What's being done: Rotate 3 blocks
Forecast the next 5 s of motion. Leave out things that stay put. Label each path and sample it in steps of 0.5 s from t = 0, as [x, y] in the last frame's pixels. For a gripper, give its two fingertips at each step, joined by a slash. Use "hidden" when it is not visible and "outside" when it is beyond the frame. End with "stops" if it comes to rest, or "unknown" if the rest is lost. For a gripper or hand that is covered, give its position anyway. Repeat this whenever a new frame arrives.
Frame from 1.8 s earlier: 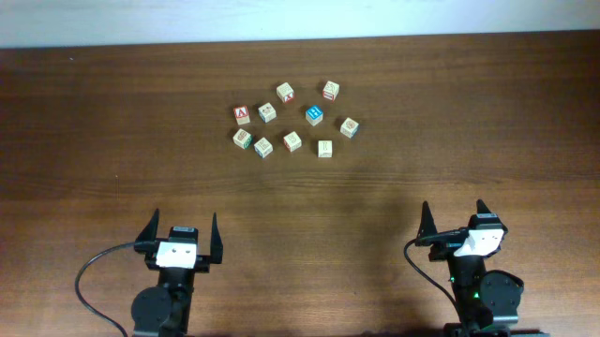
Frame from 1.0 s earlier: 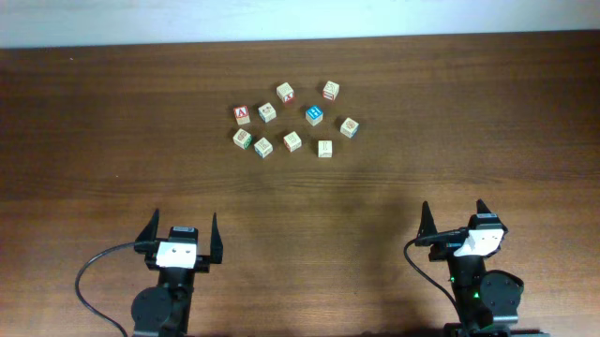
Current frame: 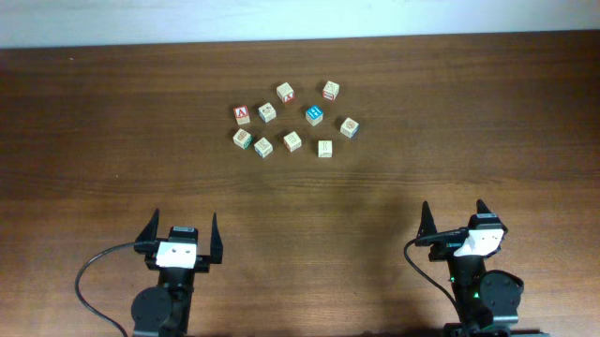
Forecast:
wooden block with yellow face: [243, 139] [243, 139] [243, 139] [243, 139] [243, 139] [243, 139] [243, 139] [243, 139] [243, 139] [238, 149] [232, 161]
robot's left gripper: [160, 211]/[212, 215] [160, 211]/[212, 215] [157, 209]/[210, 212] [154, 207]/[209, 212] [151, 201]/[210, 211] [134, 172]/[203, 192] [177, 128]/[231, 149] [235, 126]/[274, 145] [214, 113]/[254, 121] [230, 131]/[252, 137] [235, 139]/[246, 141]
robot's right gripper: [426, 203]/[476, 202] [426, 203]/[476, 201] [425, 202]/[475, 198] [429, 202]/[483, 192] [435, 209]/[494, 196] [414, 196]/[467, 170] [381, 149]/[415, 133] [354, 149]/[391, 140] [353, 156]/[385, 151] stops

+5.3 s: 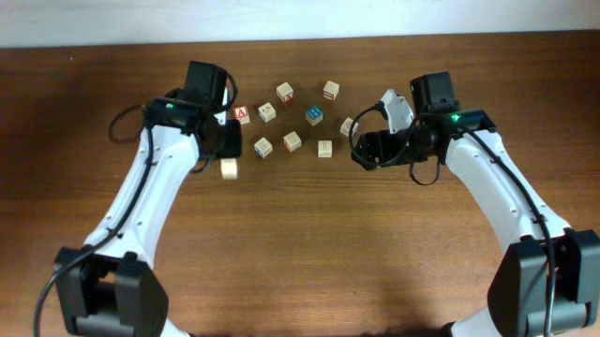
wooden block with yellow face: [229, 168] [189, 190] [173, 198] hidden hidden hidden [268, 227] stops
robot's left gripper: [217, 149]/[233, 148] [215, 190]/[245, 186] [135, 199]/[174, 180] [156, 210]/[185, 203] [178, 195]/[191, 193] [215, 203]/[225, 202] [260, 227]/[278, 226] [244, 164]/[285, 162] [248, 133]/[283, 144] [251, 140]/[270, 148] [252, 161]/[262, 163]

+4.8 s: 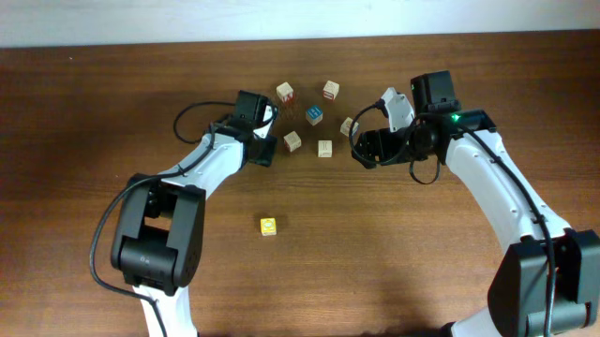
wooden block with blue side: hidden [286, 211] [287, 219] [287, 225] stops
wooden block with red side: [292, 141] hidden [292, 141] [292, 141] hidden hidden hidden hidden [306, 221] stops
robot's left gripper: [254, 144]/[265, 147] [277, 194]/[288, 195] [282, 213]/[295, 215] [274, 205]/[302, 210] [278, 111]/[313, 123] [288, 132]/[303, 139] [285, 156]/[298, 159] [306, 212]/[320, 216] [297, 176]/[328, 187] [227, 157]/[227, 157] [219, 190]/[219, 190]
robot's right gripper: [353, 154]/[386, 148] [355, 154]/[388, 147] [355, 154]/[389, 148] [355, 154]/[389, 148] [355, 155]/[389, 149] [356, 157]/[390, 151] [357, 157]/[391, 151] [358, 158]/[391, 152] [358, 161]/[387, 156] [310, 183]/[334, 177] [306, 196]/[324, 193]

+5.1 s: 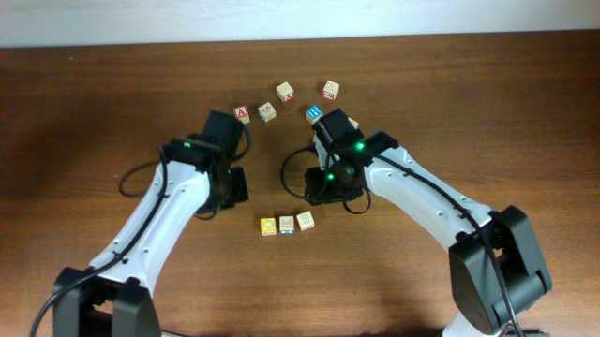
wooden block with yellow face: [268, 227] [268, 227] [268, 227] [270, 226] [269, 218] [269, 209] [272, 208] [274, 211] [273, 215] [262, 223] [249, 236]
wooden block with blue side: [287, 225] [287, 225] [287, 225] [285, 225] [282, 217] [282, 209] [285, 206] [288, 209] [288, 213] [291, 229] [290, 236]
wooden block with red side: [306, 221] [306, 221] [306, 221] [300, 222] [295, 217] [295, 209] [299, 206] [302, 208] [302, 212] [303, 215] [300, 218]
robot's left gripper: [226, 201]/[226, 201] [241, 226]/[241, 226] [251, 228]/[251, 228] [262, 226]/[262, 226] [258, 218]/[258, 218] [260, 203]/[260, 203] [269, 200]/[269, 200] [257, 192]/[270, 190] [257, 210]/[265, 209] [263, 201]/[281, 198] [238, 145]/[245, 143]
robot's right gripper: [306, 198]/[324, 195] [325, 200]/[332, 200] [321, 206]/[327, 206] [313, 217]/[319, 217] [301, 215]/[306, 215] [303, 207]/[307, 207] [311, 205]/[311, 205] [311, 209]/[319, 209] [308, 209]/[321, 208] [306, 208]/[324, 207] [302, 183]/[324, 180]

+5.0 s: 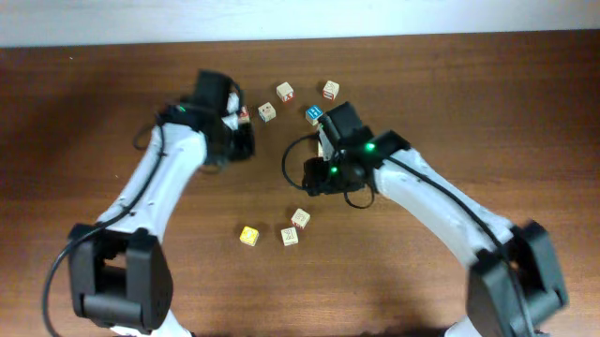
wooden block with yellow face: [249, 236] [249, 236] [256, 242] [264, 253] hidden hidden hidden hidden [324, 210] [330, 210] hidden
wooden block with blue side: [290, 236] [290, 236] [290, 236] [290, 236] hidden hidden hidden [303, 231] stops
wooden block with red side: [300, 218] [300, 218] [300, 218] hidden hidden hidden hidden [325, 213] [337, 212] [344, 210] hidden
robot's left gripper: [241, 150]/[249, 148] [225, 205]/[225, 205] [259, 243]/[259, 243] [227, 164]/[228, 164] [188, 147]/[204, 140] stops
robot's right gripper: [303, 184]/[325, 181] [303, 196]/[324, 193] [304, 200]/[326, 196] [279, 224]/[298, 215] [240, 276]/[255, 257] [251, 257]/[268, 242] [268, 227]/[287, 217] [284, 218]/[306, 212] [294, 213]/[320, 208] [289, 211]/[324, 204] [259, 244]/[279, 228]

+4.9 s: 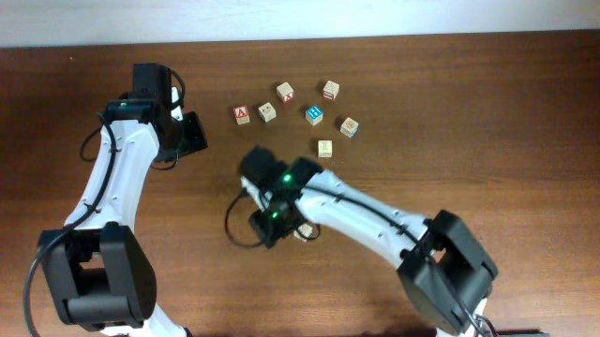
wooden block with blue side: [303, 231] hidden [311, 225] hidden hidden hidden hidden hidden [322, 212] [324, 212] [329, 211]
robot's right gripper: [262, 238]/[282, 224] [273, 248]/[294, 237] [278, 227]/[296, 219] [279, 254]/[294, 246] [290, 236]/[305, 231] [295, 246]/[309, 240] [295, 233]/[309, 227] [292, 221]/[306, 216] [303, 200]/[317, 195] [298, 202]/[310, 197] [299, 220]/[310, 214]

